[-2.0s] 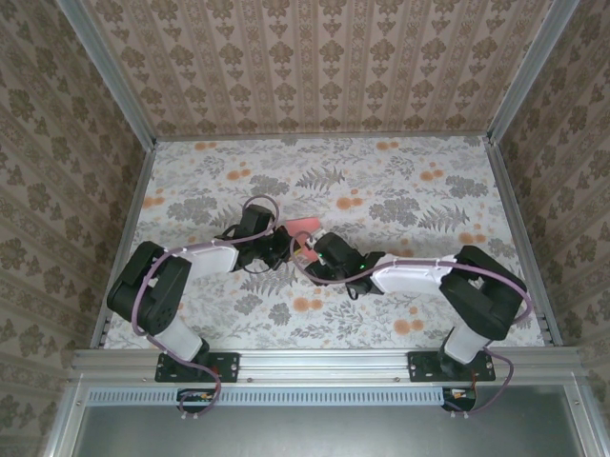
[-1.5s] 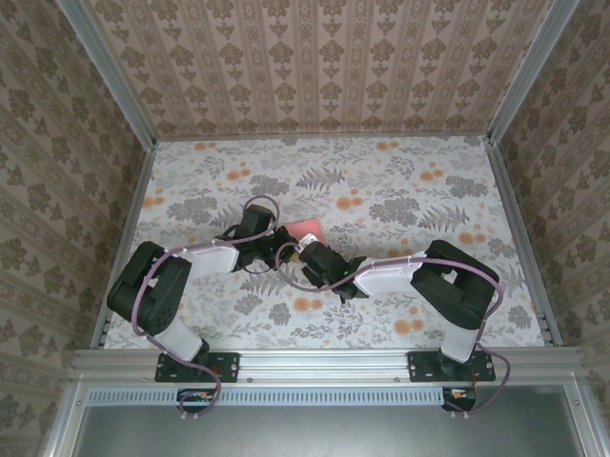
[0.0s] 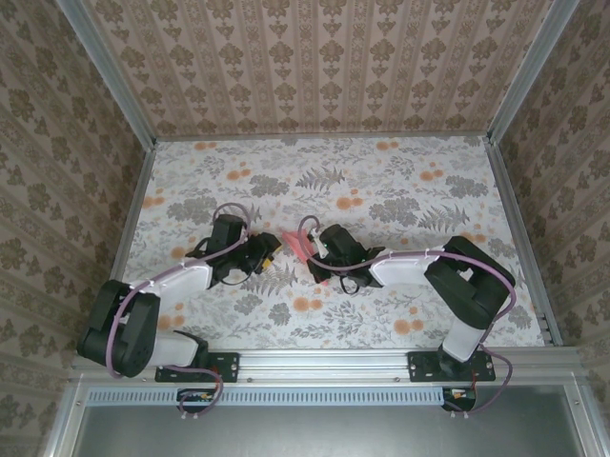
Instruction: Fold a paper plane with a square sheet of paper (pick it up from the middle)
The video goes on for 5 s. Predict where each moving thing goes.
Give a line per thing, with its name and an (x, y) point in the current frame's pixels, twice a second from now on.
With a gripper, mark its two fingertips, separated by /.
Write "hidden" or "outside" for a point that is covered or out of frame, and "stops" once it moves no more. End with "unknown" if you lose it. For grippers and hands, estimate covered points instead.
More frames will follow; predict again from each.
robot's left gripper: (272, 257)/(280, 246) (288, 257)/(293, 250) (293, 258)/(296, 253) (295, 257)/(298, 253) (297, 258)/(300, 254) (300, 257)/(301, 254) (300, 258)/(302, 256) (300, 258)/(301, 256) (300, 258)/(301, 256) (300, 258)/(302, 256) (303, 254)/(306, 251)
robot's right gripper: (310, 263)/(310, 263) (305, 267)/(305, 267) (306, 271)/(306, 271) (307, 268)/(307, 268) (307, 266)/(307, 266) (307, 267)/(308, 267) (308, 271)/(313, 272) (313, 277)/(316, 278) (313, 277)/(318, 279) (317, 282)/(319, 283) (316, 283)/(318, 283)

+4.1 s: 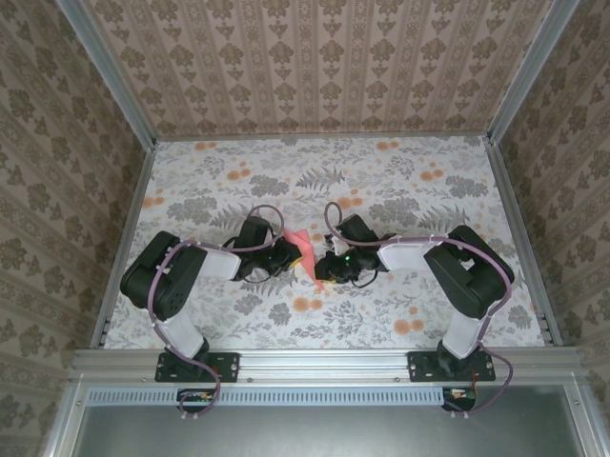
robot's right gripper: (314, 278)/(319, 279) (316, 283)/(318, 283) (316, 283)/(318, 283) (315, 283)/(319, 283) (317, 278)/(322, 278) (318, 281)/(323, 281) (314, 279)/(321, 279) (316, 283)/(318, 284) (315, 285)/(318, 285) (312, 274)/(314, 274) (305, 275)/(307, 275)

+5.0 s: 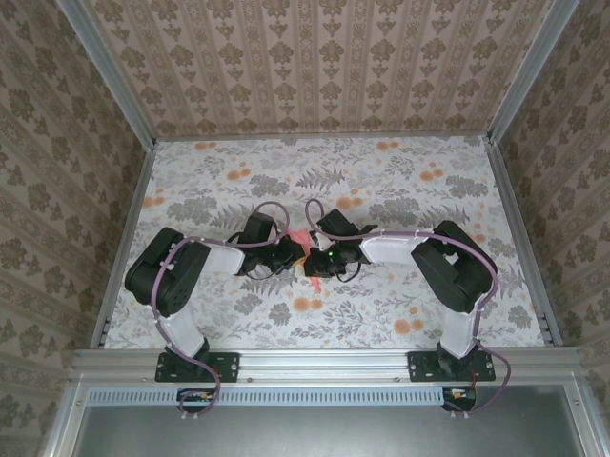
robot's left gripper: (303, 257)/(305, 256) (303, 257)/(304, 256) (302, 259)/(303, 258) (302, 259)/(302, 259) (302, 259)/(302, 259) (303, 258)/(303, 258) (292, 243)/(296, 241) (291, 245)/(295, 245) stops
robot's right gripper: (305, 275)/(307, 275) (306, 278)/(308, 278) (307, 282)/(308, 282) (314, 290)/(314, 290) (323, 296)/(323, 296) (308, 277)/(308, 277) (310, 278)/(310, 278) (312, 281)/(312, 281) (312, 282)/(312, 282) (313, 283)/(313, 283) (300, 264)/(301, 264)

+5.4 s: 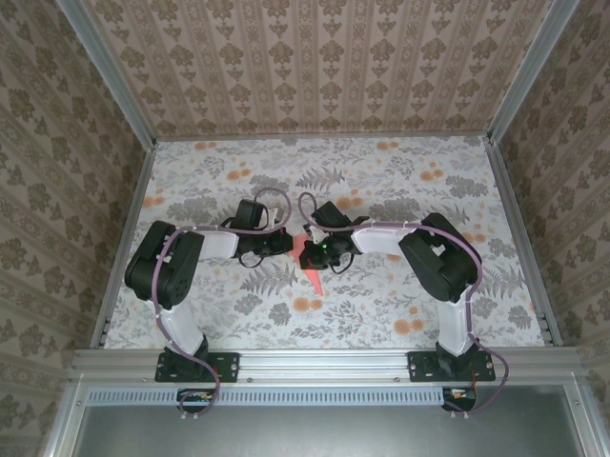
robot's left gripper: (292, 246)/(292, 246) (298, 244)/(300, 244) (299, 253)/(299, 253) (296, 251)/(296, 251) (277, 236)/(278, 236) (277, 233)/(277, 233) (298, 251)/(298, 251) (299, 252)/(299, 252) (298, 250)/(300, 250) (287, 242)/(304, 237) (295, 254)/(316, 251)
robot's right gripper: (301, 267)/(302, 267) (302, 268)/(302, 268) (302, 268)/(302, 268) (303, 270)/(303, 270) (303, 270)/(303, 270) (303, 270)/(303, 270) (303, 271)/(303, 271) (312, 282)/(313, 282) (330, 298)/(335, 298) (337, 259)/(361, 262) (351, 256)/(379, 263)

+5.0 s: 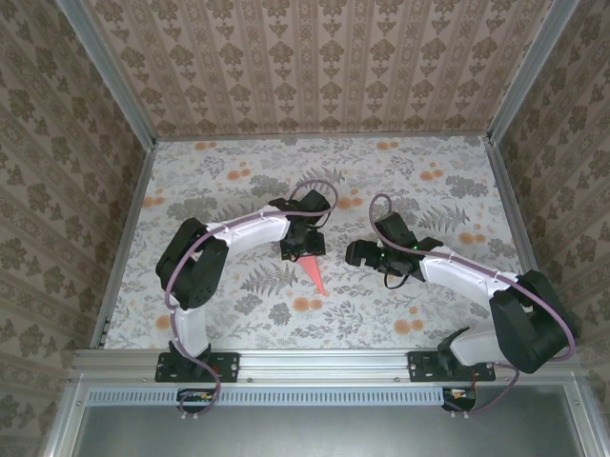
pink folded paper: (307, 259) (306, 260) (305, 260) (307, 256) (319, 251) (306, 257) (299, 259) (297, 259) (297, 259) (299, 262) (301, 264)
robot's left gripper: (294, 255)/(316, 252) (288, 255)/(306, 252) (287, 257)/(297, 254) (302, 245)/(302, 245) (311, 245)/(311, 245) (282, 255)/(282, 255) (273, 261)/(273, 261) (273, 261)/(273, 261) (273, 261)/(273, 261) (280, 259)/(280, 259) (285, 261)/(285, 261)
robot's right gripper: (351, 256)/(379, 263) (351, 256)/(379, 264) (351, 257)/(379, 264) (357, 252)/(385, 261) (349, 242)/(373, 250) (318, 258)/(340, 259) (294, 266)/(315, 264) (295, 272)/(319, 270) (293, 271)/(310, 272) (297, 273)/(313, 274) (296, 276)/(313, 276)

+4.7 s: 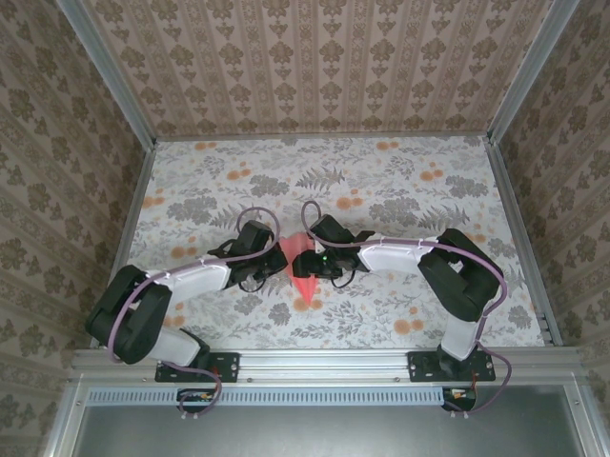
pink folded paper: (300, 263) (301, 265) (301, 265) (301, 265) (305, 265) (319, 253) (334, 231) (336, 225) (339, 219) stops
robot's left gripper: (283, 262)/(283, 262) (285, 261)/(285, 261) (286, 261)/(286, 261) (286, 261)/(286, 261) (282, 263)/(286, 261) (257, 260)/(273, 249) (249, 264)/(271, 250) (243, 265)/(268, 251) (228, 252)/(253, 238) (177, 229)/(208, 213) (155, 244)/(188, 230)
robot's right gripper: (296, 273)/(312, 274) (293, 278)/(314, 277) (298, 277)/(312, 276) (300, 275)/(310, 273) (304, 278)/(312, 277) (321, 260)/(322, 260) (341, 229)/(344, 229) (339, 225)/(345, 225) (338, 226)/(348, 226) (371, 190)/(403, 196) (429, 212)/(463, 224)

